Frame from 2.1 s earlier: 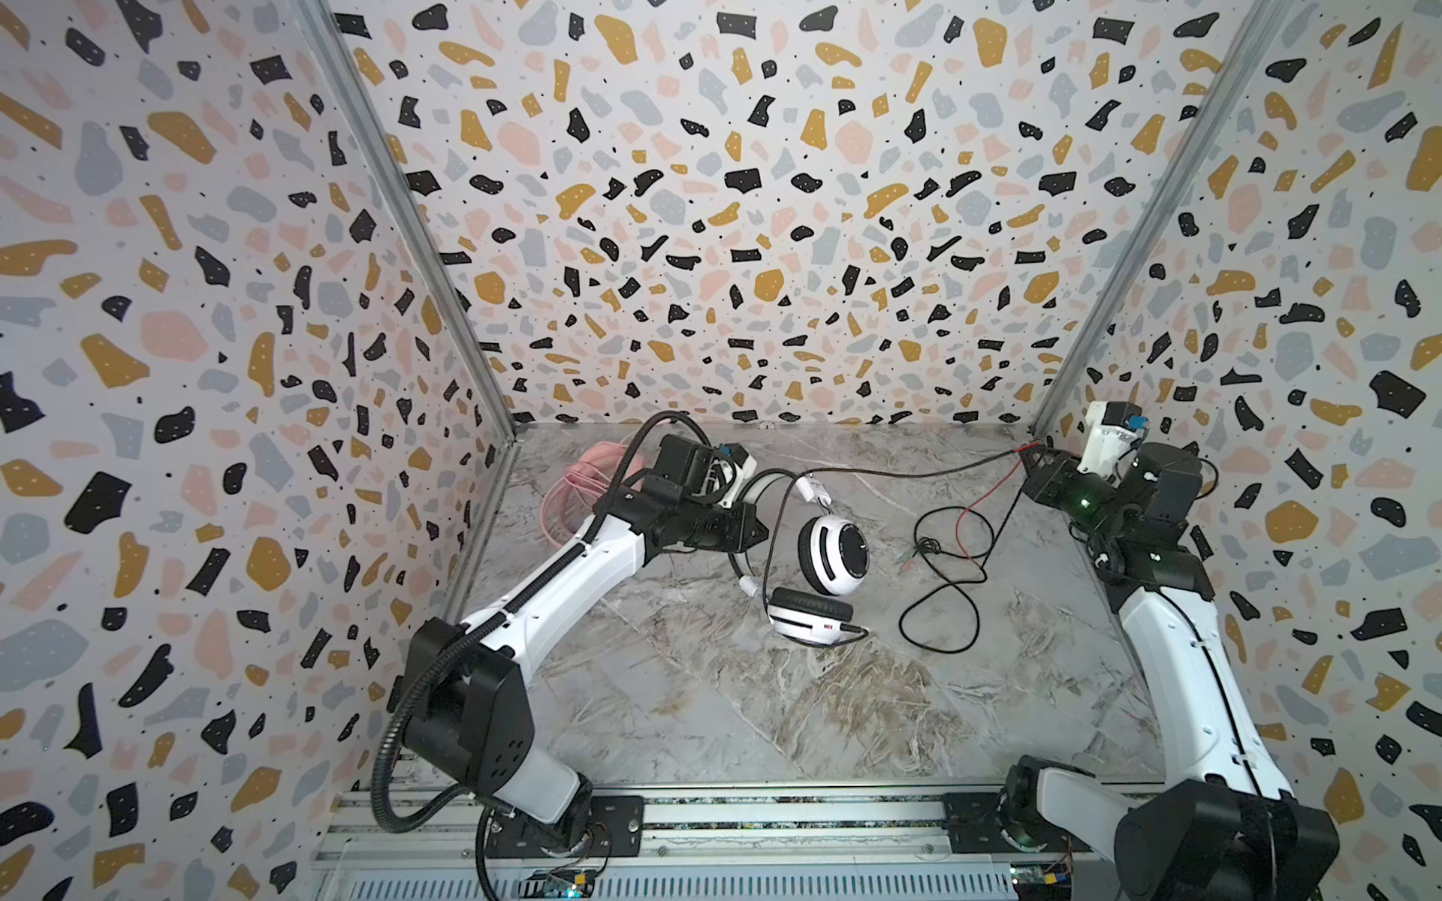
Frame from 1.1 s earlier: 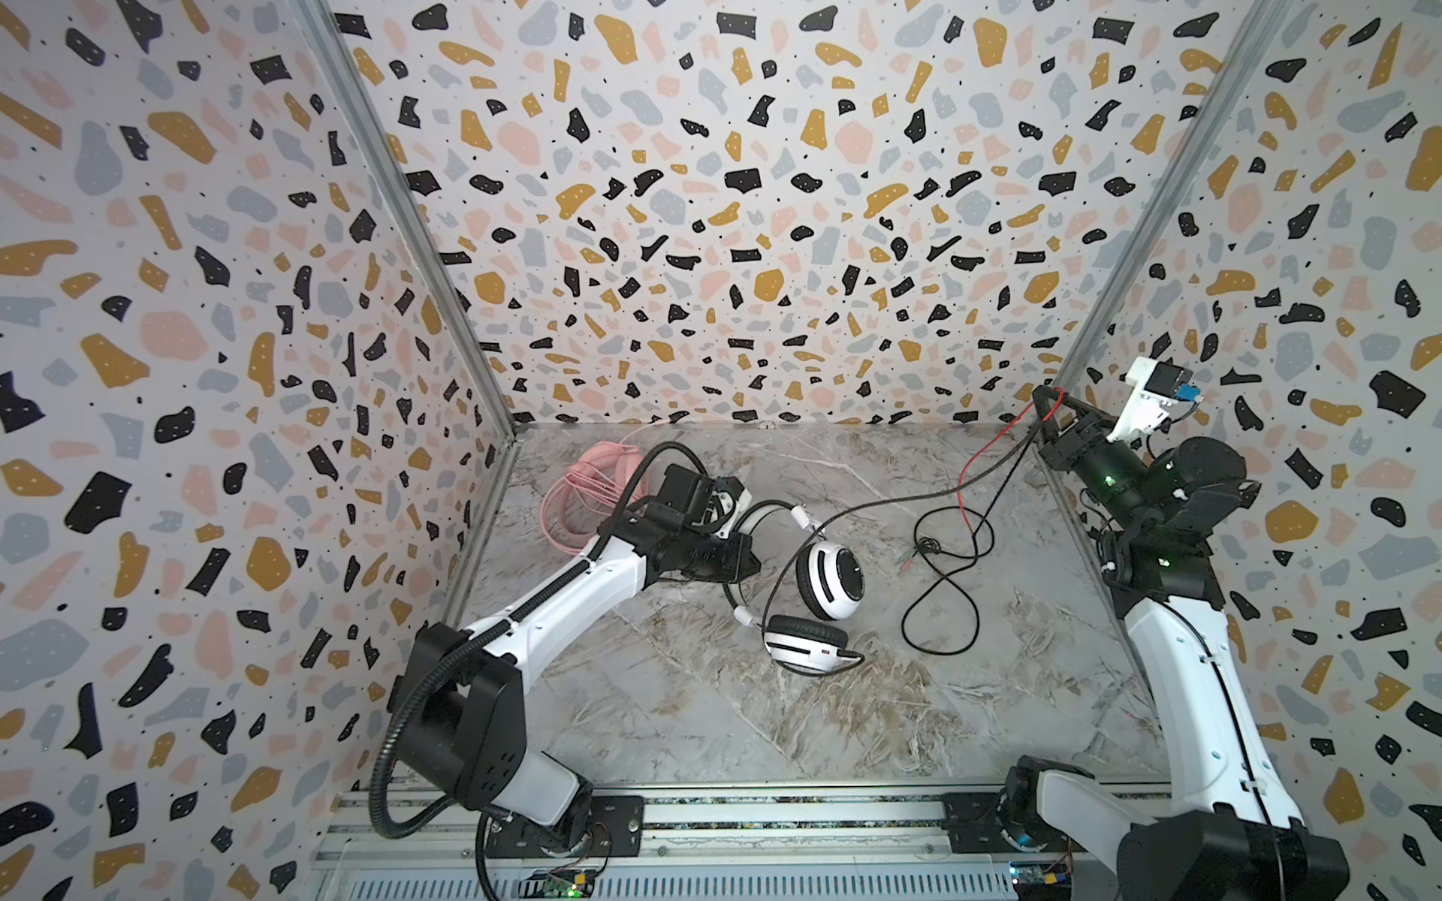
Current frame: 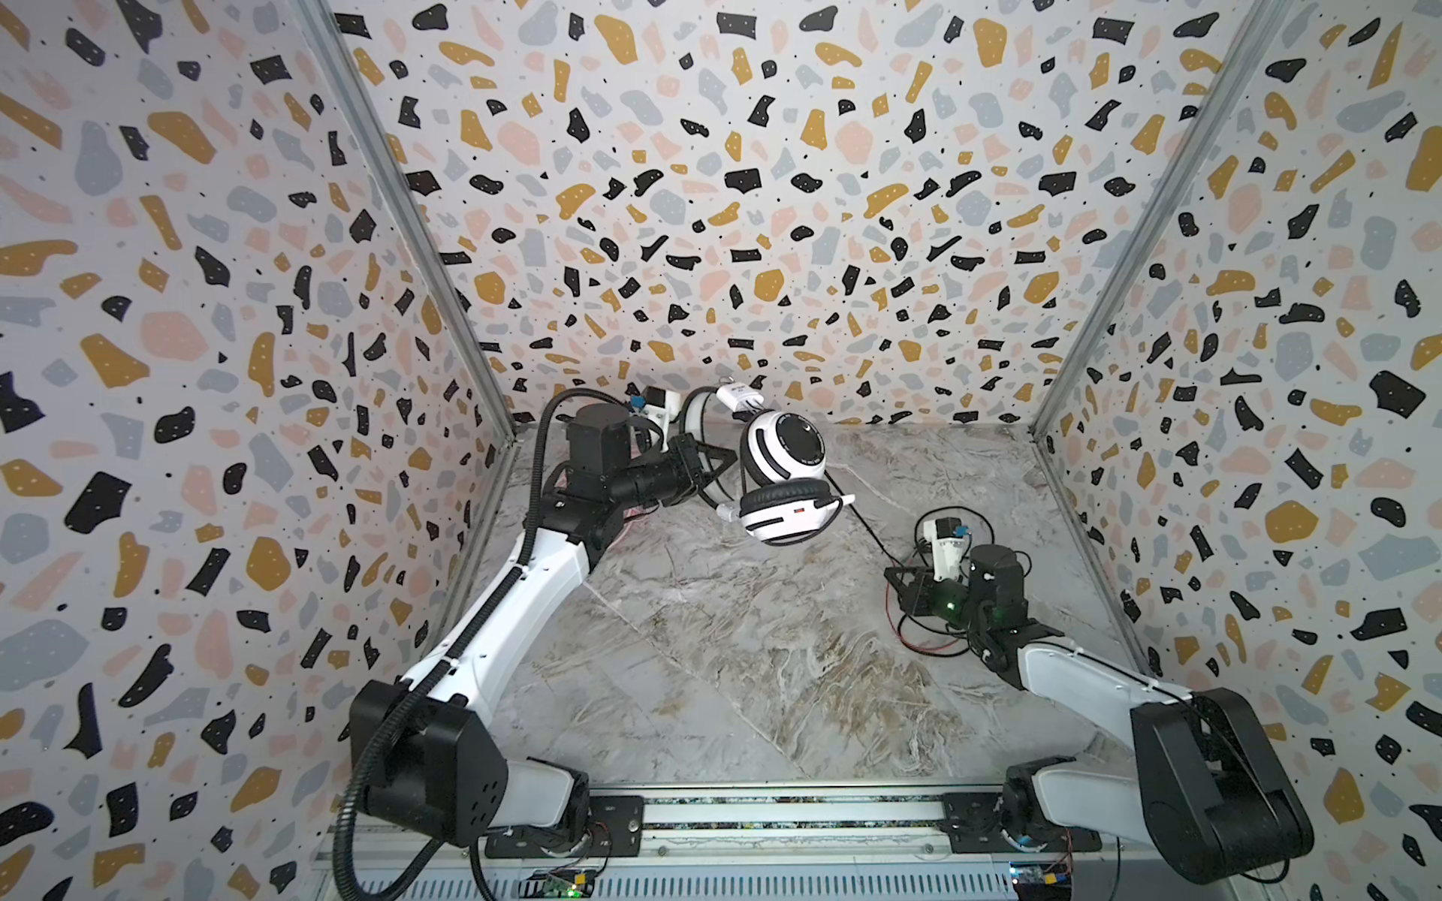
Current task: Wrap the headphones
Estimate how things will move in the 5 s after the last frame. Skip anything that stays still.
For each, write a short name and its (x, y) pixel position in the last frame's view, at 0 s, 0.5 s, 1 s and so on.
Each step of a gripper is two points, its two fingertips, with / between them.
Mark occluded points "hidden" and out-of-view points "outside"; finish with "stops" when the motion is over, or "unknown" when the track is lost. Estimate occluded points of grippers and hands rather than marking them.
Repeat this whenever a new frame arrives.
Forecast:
black and white wired headphones: (766, 466) (755, 435) (750, 417) (786, 464) (813, 518) (820, 546) (824, 575) (802, 548) (801, 525) (801, 499) (792, 469)
robot's left gripper: (735, 459)/(736, 458) (718, 437)/(719, 436) (686, 426)/(687, 424) (716, 438)/(718, 438) (737, 490)/(739, 490) (753, 507)/(756, 507) (771, 533)/(773, 534) (746, 506)/(748, 506) (749, 485)/(751, 485) (754, 467)/(756, 467) (736, 435)/(738, 435)
robot's right gripper: (890, 567)/(890, 567) (849, 578)/(850, 578) (802, 603)/(803, 603) (777, 588)/(777, 588) (873, 503)/(874, 502) (894, 481)/(894, 481) (873, 512)/(877, 510) (885, 532)/(906, 524) (830, 611)/(860, 602) (782, 602)/(801, 590) (798, 624)/(798, 624)

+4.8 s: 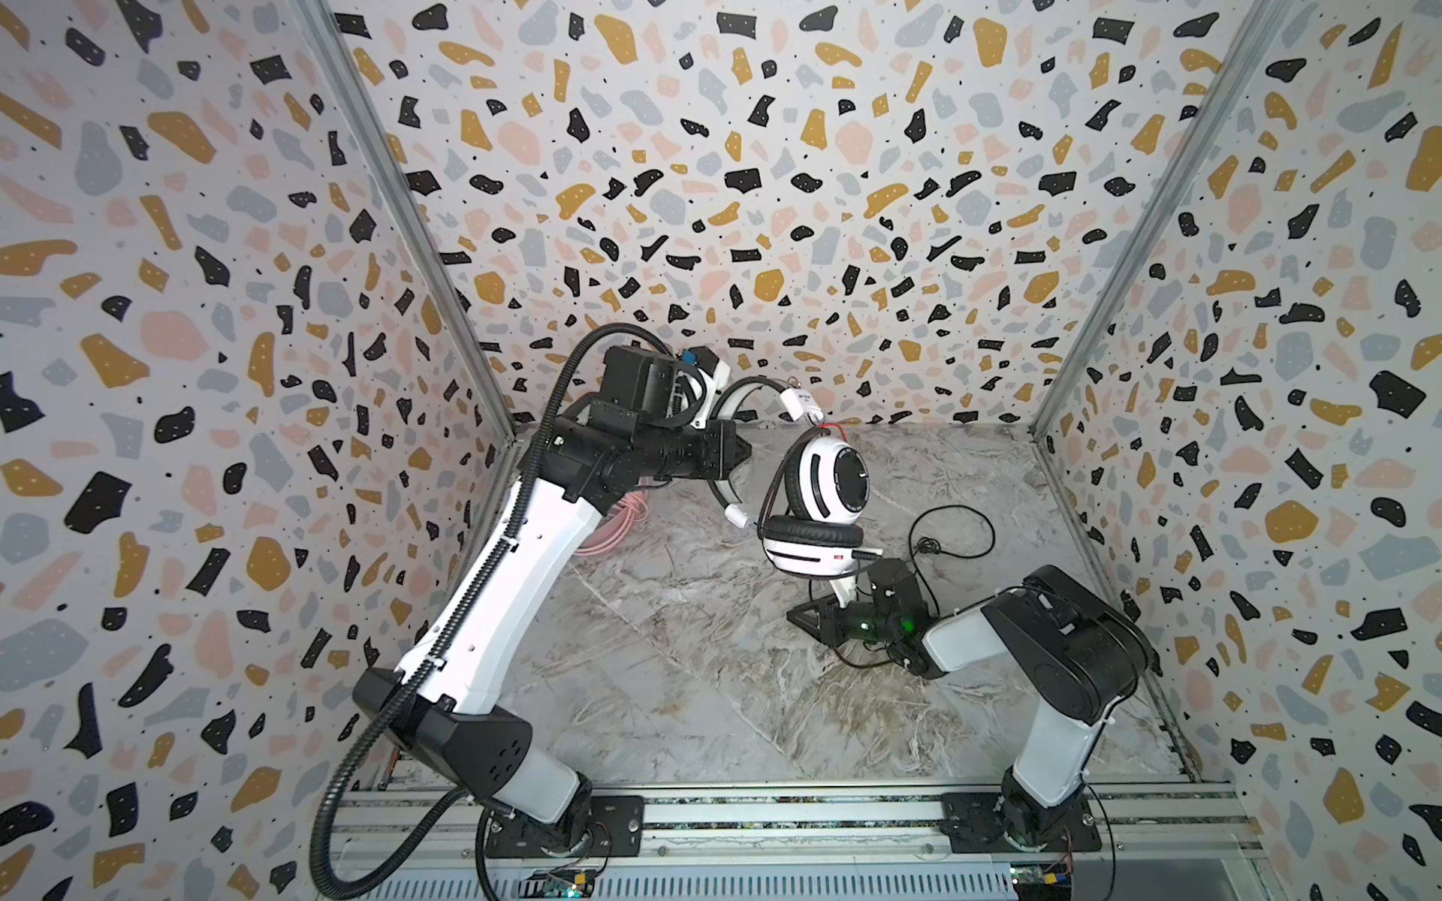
black and white wired headphones: (800, 484) (780, 445) (759, 405) (731, 425) (703, 444) (725, 475) (746, 506) (768, 525) (788, 543) (797, 556) (804, 568)
robot's left gripper: (750, 452)/(751, 452) (710, 424)/(711, 423) (713, 410)/(714, 409) (673, 419)/(674, 417) (620, 448)/(622, 447) (621, 486)/(623, 485) (667, 485)/(669, 484) (697, 484)/(699, 484) (729, 491)/(731, 492) (758, 499)/(760, 500) (771, 507)/(773, 508)
robot's right gripper: (788, 612)/(793, 609) (806, 635)/(806, 635) (770, 685)/(770, 685) (759, 703)/(759, 703) (751, 672)/(751, 672) (794, 581)/(794, 581) (773, 544)/(773, 544) (847, 487)/(848, 487) (882, 474)/(882, 474) (893, 466)/(893, 466) (872, 516)/(872, 516)

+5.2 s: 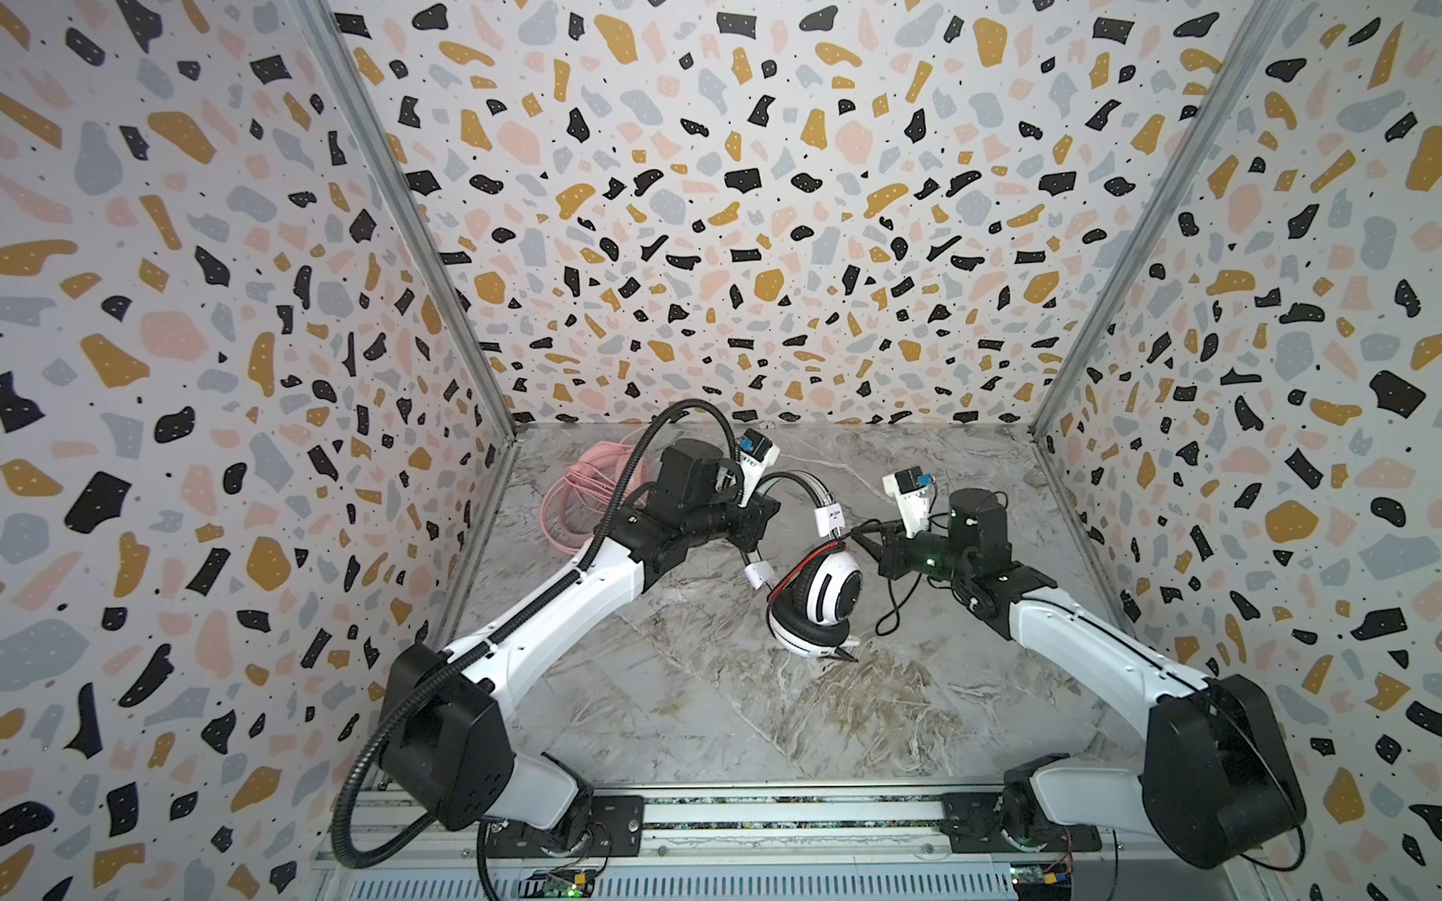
black and white wired headphones: (807, 572) (804, 561) (800, 552) (784, 529) (764, 496) (721, 487) (682, 485) (668, 489) (703, 496) (744, 511) (781, 527)
robot's left gripper: (777, 503)/(779, 504) (782, 495)/(784, 496) (779, 489)/(780, 490) (758, 471)/(759, 472) (720, 463)/(721, 463) (674, 480)/(675, 479) (624, 484)/(625, 483) (613, 500)/(615, 499) (641, 491)/(643, 490) (692, 498)/(694, 498) (724, 500)/(726, 500)
robot's right gripper: (853, 530)/(853, 530) (804, 560)/(807, 558) (780, 575)/(785, 573) (767, 604)/(769, 604) (751, 642)/(751, 642) (719, 666)/(720, 666) (704, 695)/(704, 695) (685, 703)/(685, 703) (683, 652)/(683, 652) (746, 558)/(746, 557) (824, 506)/(824, 506)

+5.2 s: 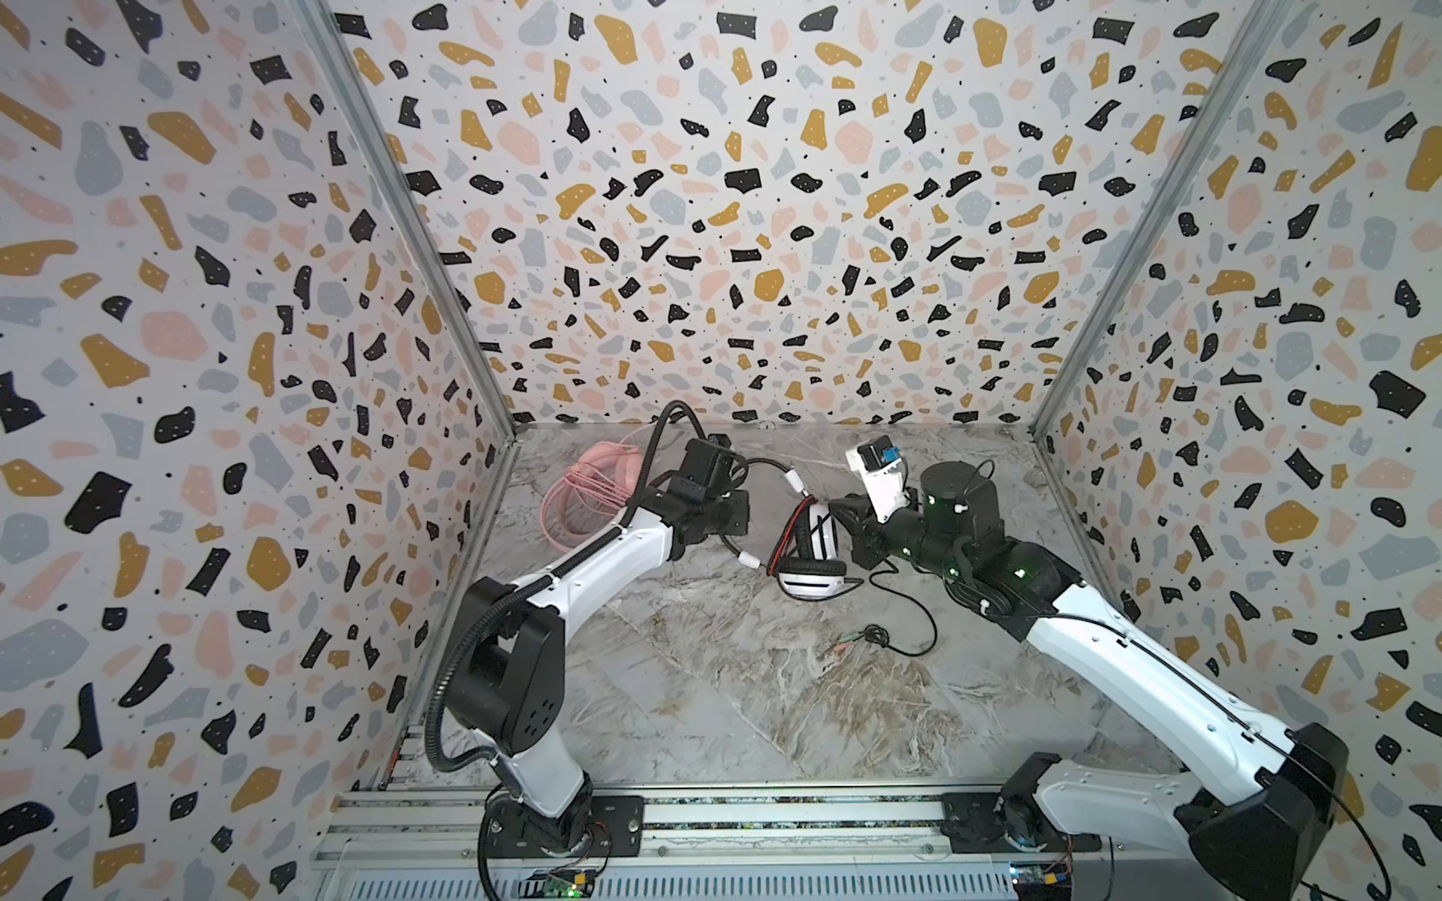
black and white wired headphones: (795, 534) (805, 539) (811, 541) (817, 556) (821, 569) (816, 522) (812, 471) (785, 423) (735, 412) (710, 457) (723, 496)
robot's left gripper: (734, 504)/(736, 504) (748, 495)/(751, 495) (757, 497)/(759, 497) (768, 500)/(770, 500) (786, 513)/(788, 513) (778, 481)/(780, 481) (782, 449)/(783, 448) (746, 428)/(747, 427) (659, 423)/(661, 421) (627, 474)/(629, 473) (644, 493)/(646, 492)
robot's right gripper: (829, 503)/(829, 503) (847, 493)/(847, 493) (842, 494)/(842, 494) (847, 490)/(848, 490) (851, 521)/(859, 517) (852, 545)/(855, 543) (825, 576)/(828, 575) (788, 616)/(790, 615) (784, 632)/(784, 632) (818, 593)/(818, 593) (830, 580)/(831, 580)

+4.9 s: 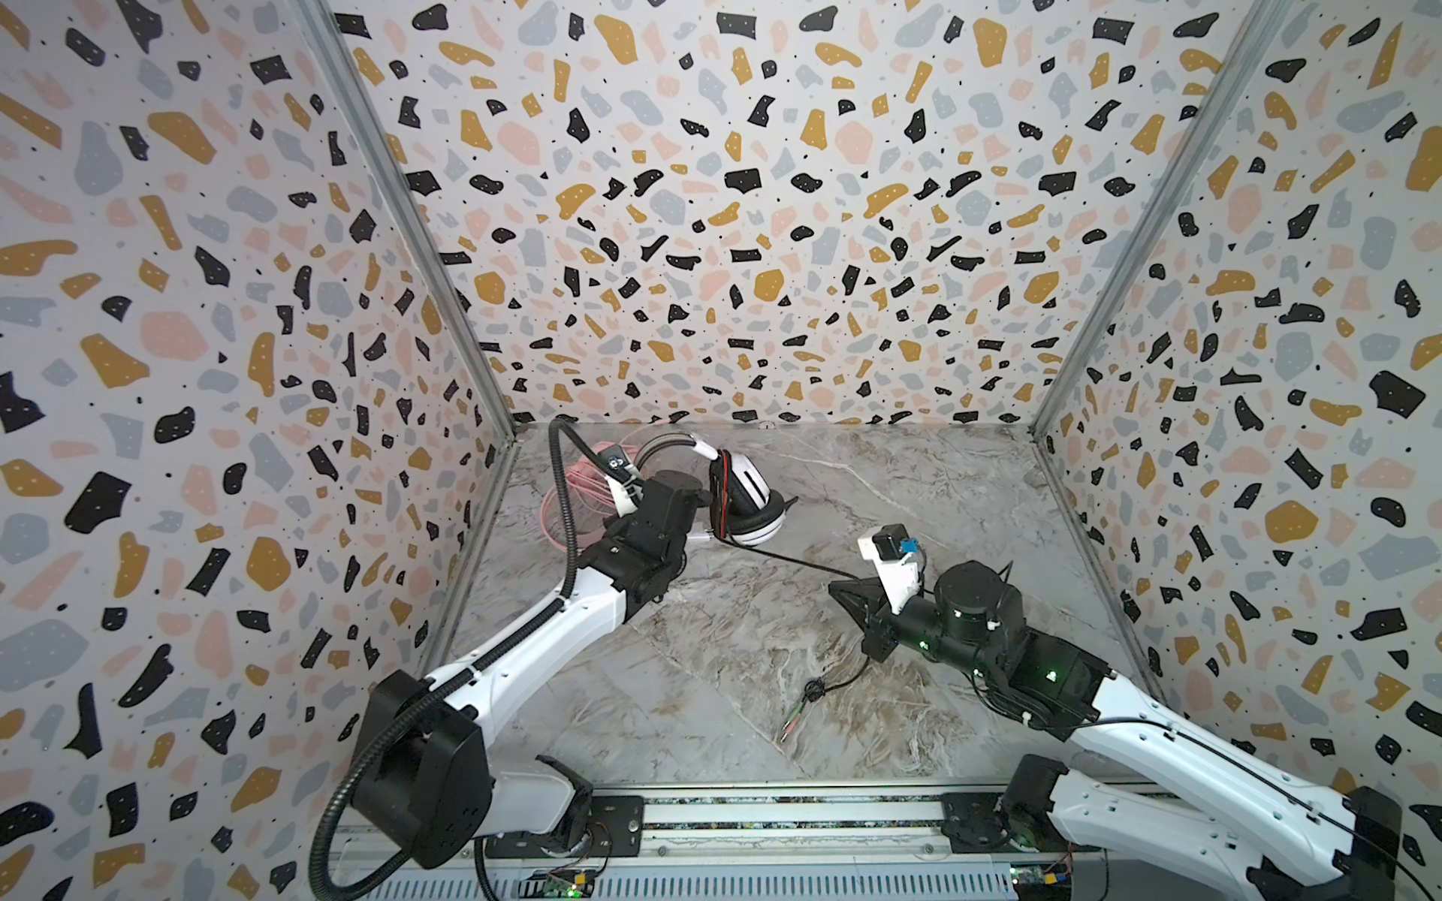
black and white wired headphones: (719, 491) (741, 518) (763, 545) (789, 566) (808, 594) (822, 615) (834, 615) (843, 592) (838, 550) (786, 496) (750, 504)
robot's left gripper: (636, 490)/(638, 489) (661, 507)/(663, 506) (692, 522)/(694, 522) (717, 530)/(720, 530) (750, 551)/(752, 552) (771, 566)/(773, 566) (788, 550)/(789, 550) (801, 521)/(803, 521) (788, 503)/(790, 503) (702, 479)/(704, 478) (662, 503)/(664, 501)
robot's right gripper: (828, 587)/(828, 587) (825, 554)/(826, 554) (840, 520)/(840, 520) (859, 502)/(859, 502) (847, 503)/(848, 503) (839, 524)/(840, 524) (841, 542)/(843, 541) (821, 551)/(824, 550) (816, 572)/(817, 572) (807, 624)/(807, 623) (783, 620)/(784, 619)

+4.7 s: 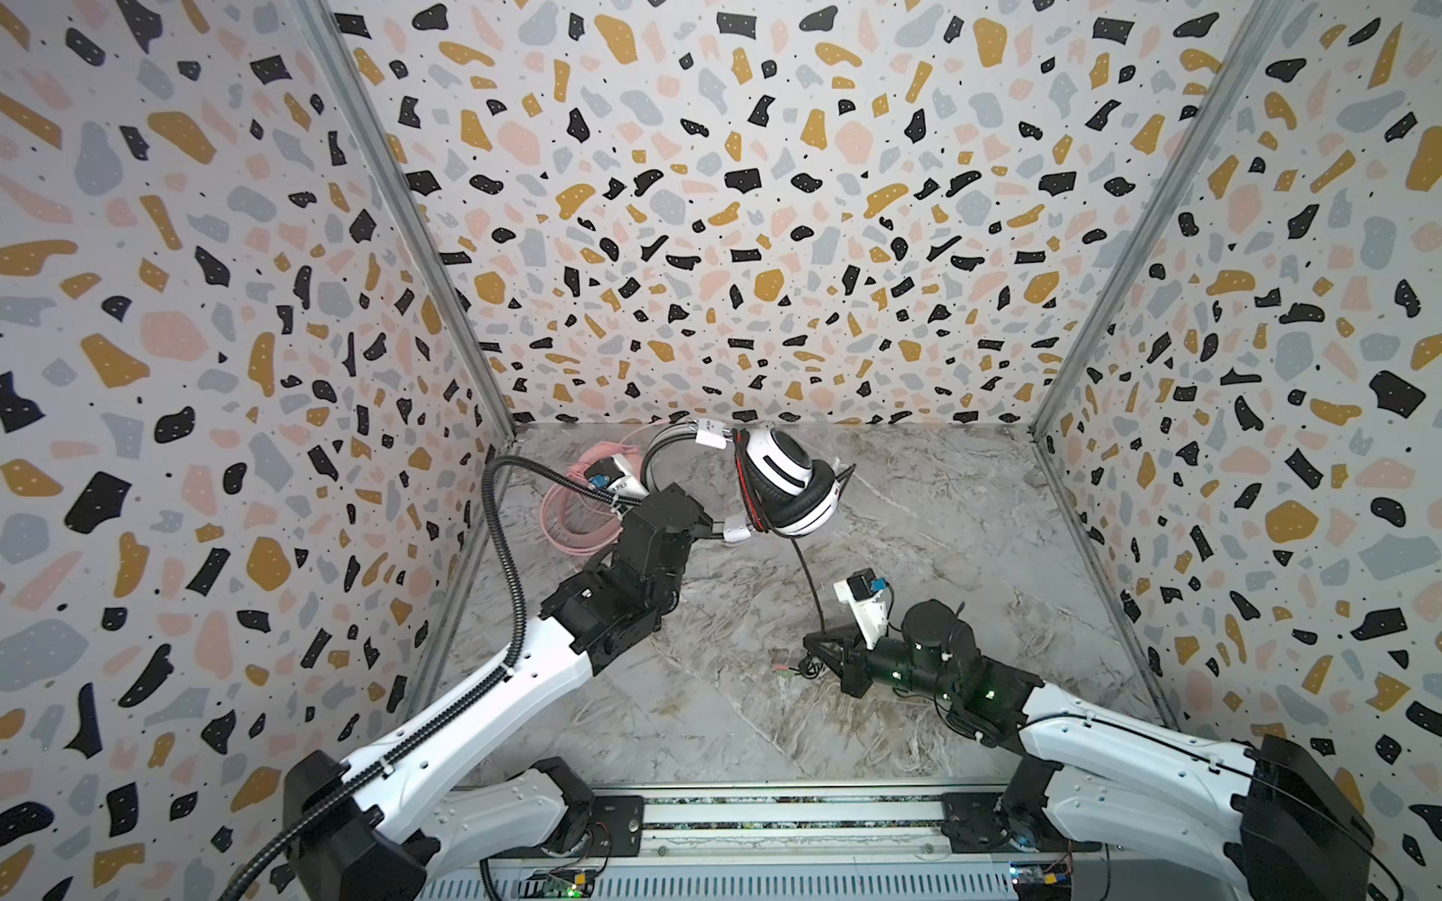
black and white wired headphones: (757, 480) (746, 520) (767, 542) (789, 564) (811, 582) (823, 595) (827, 628) (829, 649) (827, 635) stops
robot's left gripper: (676, 488)/(678, 486) (663, 524)/(665, 523) (703, 547)/(705, 546) (719, 554)/(720, 553) (748, 569)/(750, 569) (761, 573)/(764, 573) (769, 586)/(772, 586) (784, 609)/(786, 609) (771, 595)/(784, 597) (744, 551)/(776, 553) (596, 540)/(646, 522)
robot's right gripper: (802, 640)/(803, 639) (787, 600)/(788, 599) (808, 565)/(809, 564) (819, 552)/(820, 551) (822, 552)/(823, 551) (832, 548)/(833, 547) (838, 547)/(840, 547) (866, 526)/(871, 528) (877, 536)/(883, 538) (915, 544)/(927, 546) (976, 548)/(1003, 555)

